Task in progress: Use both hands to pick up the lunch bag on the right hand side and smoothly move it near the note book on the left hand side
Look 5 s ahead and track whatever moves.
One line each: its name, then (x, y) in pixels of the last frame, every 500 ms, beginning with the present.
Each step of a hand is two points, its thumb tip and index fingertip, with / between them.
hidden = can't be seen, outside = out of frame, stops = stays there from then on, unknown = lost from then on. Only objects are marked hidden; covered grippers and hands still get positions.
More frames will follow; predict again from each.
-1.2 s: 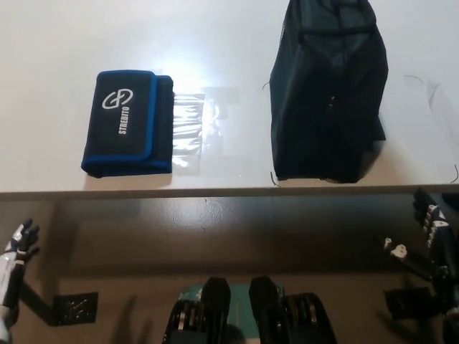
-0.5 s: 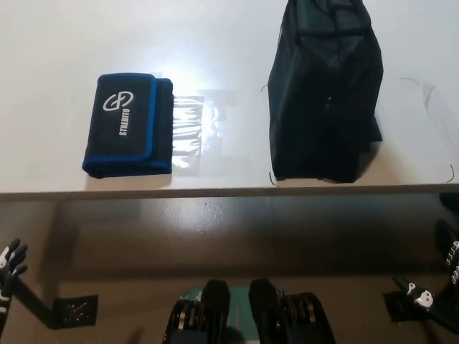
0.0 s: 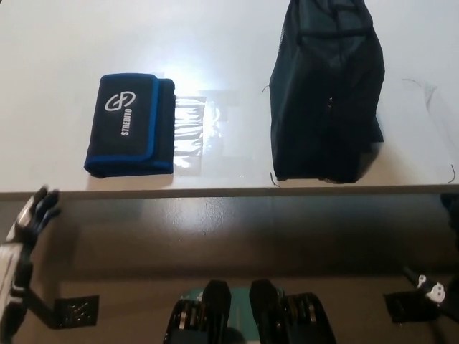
black lunch bag: (327, 90) (327, 90) (327, 90) (327, 90) (327, 90) (327, 90) (327, 90) (323, 83) (314, 77) (288, 78) (243, 86)
left robot hand: (27, 263)/(44, 188) (99, 206)/(120, 130) (175, 139)/(192, 76) (232, 87)/(243, 42) (277, 50)/(281, 29) (277, 29)/(280, 20) (265, 27)/(266, 27) (273, 47)/(270, 50) (278, 62)/(273, 64) (250, 64)/(248, 64) (200, 71)/(202, 66)
right robot hand: (405, 269)/(455, 204) (406, 239)/(458, 167) (404, 188)/(458, 121) (393, 151)/(455, 86) (378, 125)/(438, 66) (381, 103)/(428, 55) (384, 90)/(422, 51) (369, 81)/(397, 58) (345, 77)/(368, 69) (309, 85)/(334, 74) (260, 94)/(286, 79)

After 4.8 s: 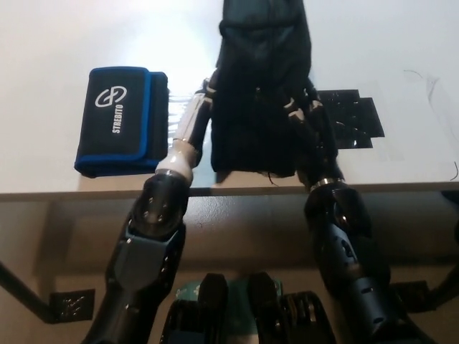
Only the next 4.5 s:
black lunch bag: (260, 82) (222, 88) (205, 89) (209, 88) (214, 89) stops
left robot hand: (217, 70)/(218, 67) (178, 70)/(181, 62) (160, 70)/(161, 59) (162, 77)/(161, 66) (155, 67)/(141, 37) (103, 97)/(88, 54) (30, 187)/(28, 139) (0, 247)/(1, 206) outside outside
right robot hand: (279, 90)/(304, 75) (237, 99)/(264, 82) (213, 102)/(247, 83) (204, 101)/(254, 81) (250, 80)/(292, 28) (318, 107)/(364, 32) (388, 169)/(438, 111) (394, 222)/(448, 171) (392, 253)/(442, 208) (394, 257)/(443, 214)

